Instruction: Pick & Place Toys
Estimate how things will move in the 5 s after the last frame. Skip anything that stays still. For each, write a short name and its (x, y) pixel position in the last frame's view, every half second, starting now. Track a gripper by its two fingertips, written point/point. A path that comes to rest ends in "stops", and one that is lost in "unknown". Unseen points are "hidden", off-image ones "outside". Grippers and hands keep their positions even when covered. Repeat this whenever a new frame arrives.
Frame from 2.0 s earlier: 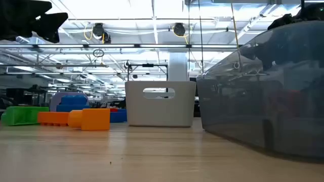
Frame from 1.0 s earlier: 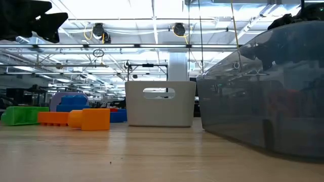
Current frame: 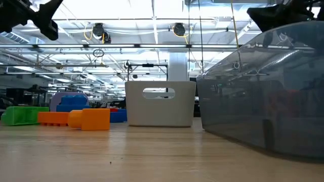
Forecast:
robot's left gripper: outside (77, 20)/(73, 9) (83, 23)/(81, 15) (107, 25)/(109, 23) (122, 32)/(124, 31) (124, 40)/(126, 41) (128, 59)/(131, 61) (125, 90)/(128, 91) (125, 102)/(128, 102) (127, 102)/(129, 101) (130, 101)/(132, 100)
robot's right gripper: (244, 18)/(244, 19) (220, 24)/(220, 24) (210, 39)/(210, 39) (210, 35)/(210, 35) (193, 27)/(193, 28) (194, 31)/(193, 36) (206, 59)/(204, 64) stops

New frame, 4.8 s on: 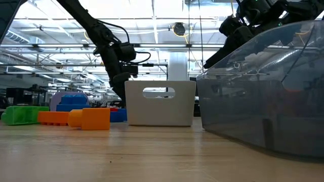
yellow toy block: hidden hidden hidden hidden hidden hidden hidden (156, 74) (173, 60) (181, 49) (184, 44)
robot's left gripper: (127, 102)/(130, 101) (131, 101)/(132, 97) (128, 102)/(131, 101) (125, 113)/(128, 114) (123, 115)/(125, 115) (125, 113)/(126, 114) (135, 95)/(136, 95) (155, 76)/(155, 73) (174, 62)/(173, 58) (184, 51)/(183, 46) (185, 47)/(183, 41)
robot's right gripper: (206, 62)/(204, 66) (206, 62)/(205, 66) (206, 62)/(205, 66) (207, 62)/(205, 66) (207, 62)/(205, 66) (207, 62)/(205, 66) (202, 53)/(200, 57) (196, 37)/(196, 43) (193, 30)/(194, 36) (193, 37)/(192, 37) (184, 49)/(184, 41)

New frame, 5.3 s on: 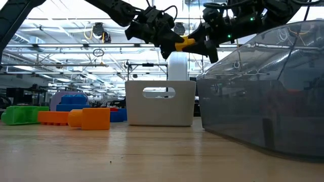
yellow toy block: (184, 43) (184, 41) (187, 36) (196, 28) (212, 20) (222, 30) (233, 56) (232, 66) (228, 71) (228, 83) (217, 106)
robot's left gripper: (185, 47)/(183, 41) (185, 46)/(183, 39) (186, 45)/(185, 36) (170, 19)/(170, 12) (148, 19)/(147, 10) (162, 37)/(157, 23) (169, 21)/(167, 5) (168, 22)/(168, 5) stops
robot's right gripper: (183, 49)/(184, 42) (183, 48)/(183, 43) (184, 46)/(185, 41) (196, 37)/(197, 33) (210, 27)/(209, 26) (226, 34)/(220, 39) (253, 63)/(244, 71) (238, 62)/(228, 70) (239, 68)/(228, 75) (245, 88)/(232, 93) (236, 87)/(222, 93)

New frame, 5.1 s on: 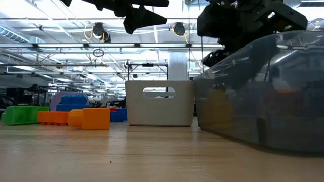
blue toy block: (73, 108) (73, 108) (73, 108) (73, 108) (73, 108) (73, 108) (73, 108) (74, 108) (77, 107) (94, 94) (126, 47)
robot's left gripper: (166, 20)/(167, 3) (169, 7)/outside (172, 8)/outside (150, 43)/(153, 31) (136, 20)/(134, 5) (110, 26)/(99, 14) (83, 64)/(69, 57) (87, 97)/(74, 96) (87, 110)/(77, 110) (102, 93)/(98, 92) (138, 39)/(134, 35)
robot's right gripper: (236, 84)/(221, 90) (214, 35)/(206, 42) (200, 5)/(196, 11) (189, 5)/(191, 7) outside outside outside outside outside outside outside

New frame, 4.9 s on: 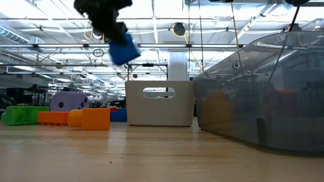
blue toy block: (123, 49) (142, 40) (156, 31) (165, 20) (174, 9) (180, 2) (180, 1) (190, 3) (210, 20) (229, 50) (242, 86)
robot's left gripper: (132, 47)/(128, 43) (150, 34)/(147, 31) (162, 31)/(161, 27) (169, 16)/(167, 10) outside outside outside outside outside outside (133, 0)/outside
robot's right gripper: outside outside/(174, 1) (169, 15)/(170, 24) (169, 19)/(171, 27) (168, 5)/(168, 14) outside/(168, 4) outside/(168, 3) outside (194, 17)/(192, 22) (245, 74)/(237, 79) (257, 102)/(248, 104)

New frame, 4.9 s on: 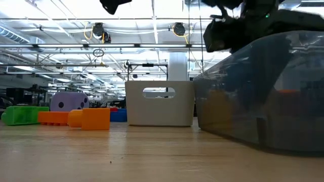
blue toy block: (241, 84) (245, 94) (247, 110) stops
green toy block: (25, 116) (25, 116) (25, 116) (25, 116) (25, 116) (25, 116) (25, 116) (25, 115) (25, 113) (35, 99) (83, 39)
robot's left gripper: outside (133, 1)/outside outside (109, 10)/outside (61, 56)/(63, 45) (19, 98)/(31, 100) (17, 111)/(29, 112) (19, 121)/(31, 122) (24, 120)/(32, 121) (30, 111)/(36, 111) (90, 49)/(94, 39)
robot's right gripper: (257, 99)/(249, 102) (257, 104)/(247, 106) (244, 76)/(233, 83) outside/(180, 9) outside/(182, 9) outside/(185, 2) outside/(185, 1) outside/(185, 1) outside/(185, 2) outside/(185, 2) outside

